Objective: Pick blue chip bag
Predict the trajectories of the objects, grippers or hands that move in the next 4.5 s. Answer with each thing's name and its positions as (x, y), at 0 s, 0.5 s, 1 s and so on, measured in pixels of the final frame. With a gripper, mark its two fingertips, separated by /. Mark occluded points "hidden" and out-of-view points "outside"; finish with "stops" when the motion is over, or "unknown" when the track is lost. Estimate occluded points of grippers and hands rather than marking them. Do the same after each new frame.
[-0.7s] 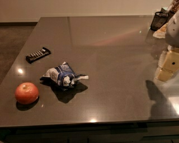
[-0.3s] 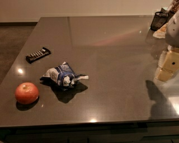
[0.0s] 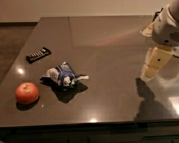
blue chip bag: (63, 76) (63, 76) (63, 76) (63, 76) (62, 76) (61, 74) (59, 71) (60, 65) (63, 49) (64, 37)
robot gripper: (145, 79)/(143, 34) (115, 80)/(114, 35) (93, 88)/(90, 44) (77, 98)/(72, 54) (67, 99)/(64, 59) (61, 94)/(59, 65) (61, 82)/(60, 68) (64, 69)/(63, 62) (69, 51)/(68, 44) (72, 38)/(70, 32)

